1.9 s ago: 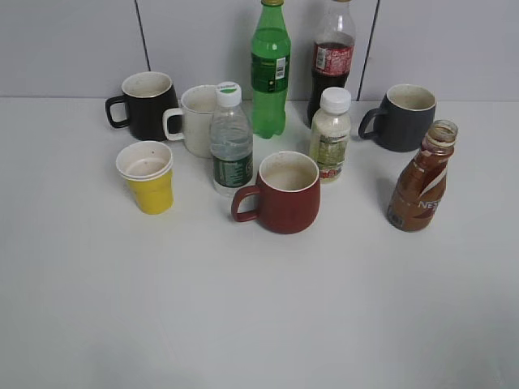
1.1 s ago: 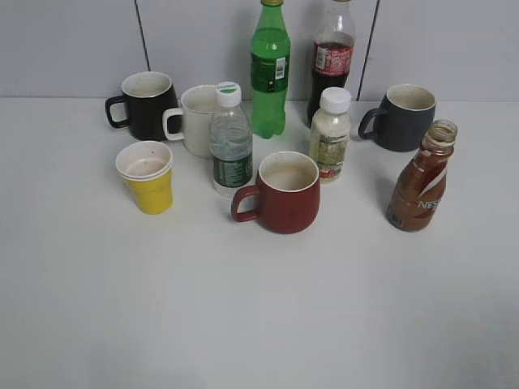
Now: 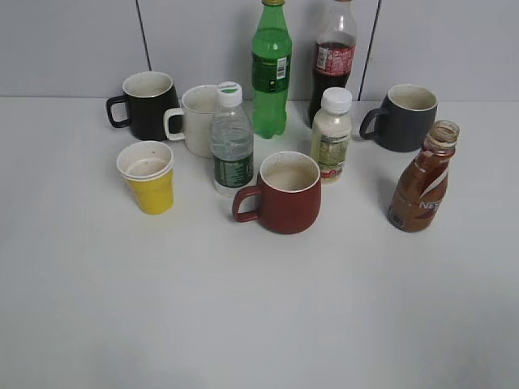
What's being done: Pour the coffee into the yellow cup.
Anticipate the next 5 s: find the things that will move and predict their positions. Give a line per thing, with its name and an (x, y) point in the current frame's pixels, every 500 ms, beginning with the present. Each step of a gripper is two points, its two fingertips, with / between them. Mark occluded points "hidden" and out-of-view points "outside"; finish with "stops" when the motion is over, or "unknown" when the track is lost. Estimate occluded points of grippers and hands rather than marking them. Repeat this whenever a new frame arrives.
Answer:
yellow paper cup: (148, 177) (148, 177) (148, 177) (148, 177) (148, 177) (152, 168) (157, 160) (162, 152) (167, 146) (170, 143) (162, 146)
robot's left gripper: outside outside outside/(17, 89) (76, 158)/(94, 161) (102, 183)/(122, 190) (114, 182)/(149, 194) (136, 162)/(169, 175) (148, 153)/(180, 165) (156, 150)/(186, 162) (159, 147)/(185, 157) (157, 151)/(173, 157)
robot's right gripper: outside outside outside (477, 163)/outside (457, 199)/(504, 196) (446, 229)/(490, 223) (445, 229)/(490, 223) (446, 229)/(490, 223) (446, 229)/(490, 223) (446, 229)/(490, 223) (433, 221)/(479, 212)

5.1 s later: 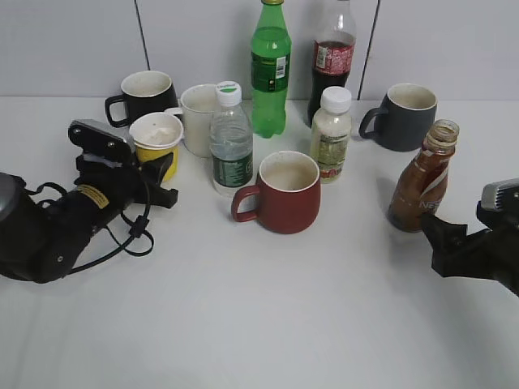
yellow paper cup: (159, 148) (150, 164) (173, 177) (189, 188) (215, 185) (247, 179) (270, 181) (277, 190) (279, 196) stops
brown Nescafe coffee bottle: (422, 178) (422, 178) (424, 176) (411, 178) (378, 159) (341, 135) (341, 130) (344, 122) (343, 116) (341, 115) (339, 114)
robot's left gripper: (152, 152)/(168, 158) (143, 168)/(160, 176) (164, 176)/(179, 186) (188, 192)/(201, 205) (201, 167)/(214, 179) (246, 177)/(258, 192) (272, 183)/(284, 200) (275, 193)/(286, 210) (276, 197)/(287, 214) stops
robot's right gripper: (425, 220)/(476, 210) (402, 202)/(450, 193) (394, 196)/(430, 189) (383, 199)/(417, 189) (369, 148)/(404, 129) (318, 148)/(345, 116) (320, 144)/(341, 106) (329, 128)/(346, 88) (331, 124)/(344, 83) (333, 123)/(343, 82) (334, 118)/(343, 77)

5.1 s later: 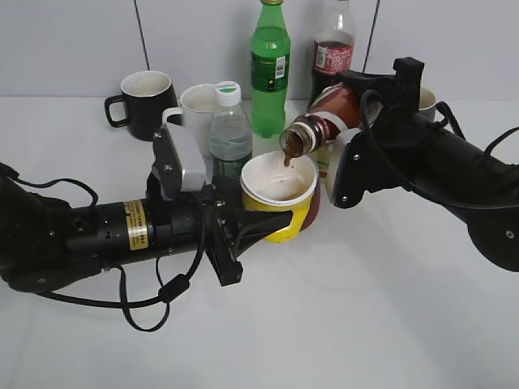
yellow paper cup: (279, 196) (279, 197) (280, 198) (280, 198) (280, 198) (281, 197) (264, 184) (217, 158) (163, 141) (159, 154) (154, 168)
brown Nescafe coffee bottle: (338, 113) (339, 111) (339, 111) (339, 111) (344, 110) (353, 108) (374, 103) (403, 126) (418, 158) (412, 169) (406, 181)
robot's left gripper: (276, 197)/(287, 214) (277, 198)/(287, 215) (277, 199)/(288, 216) (277, 199)/(288, 216) (278, 198)/(288, 215) (278, 198)/(289, 215) (272, 188)/(283, 204) (220, 154)/(231, 168) (150, 143)/(165, 150) (145, 165)/(161, 172) (149, 175)/(164, 181)
robot's right gripper: (334, 116)/(344, 76) (336, 113)/(345, 73) (336, 113)/(345, 73) (336, 113)/(346, 73) (336, 113)/(350, 72) (338, 113)/(360, 74) (340, 110)/(375, 82) (380, 150)/(419, 139) (388, 195)/(425, 186) (384, 205)/(420, 195) (380, 205)/(416, 195)

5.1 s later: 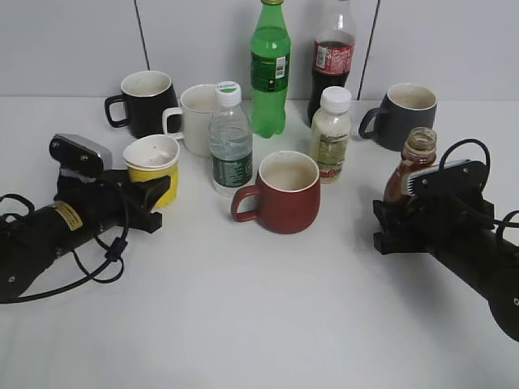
robot's left gripper: (152, 176)/(166, 182) (153, 180)/(176, 190) (149, 174)/(179, 188) (145, 182)/(176, 197) (138, 187)/(169, 202) (117, 201)/(151, 214) (81, 182)/(120, 193) (42, 184)/(87, 188) outside outside outside
robot's right gripper: (380, 206)/(416, 195) (380, 206)/(415, 195) (380, 206)/(415, 195) (379, 198)/(415, 188) (375, 195)/(410, 188) (380, 215)/(425, 207) (406, 231)/(452, 223) (417, 236)/(463, 228) (430, 222)/(479, 213) outside outside

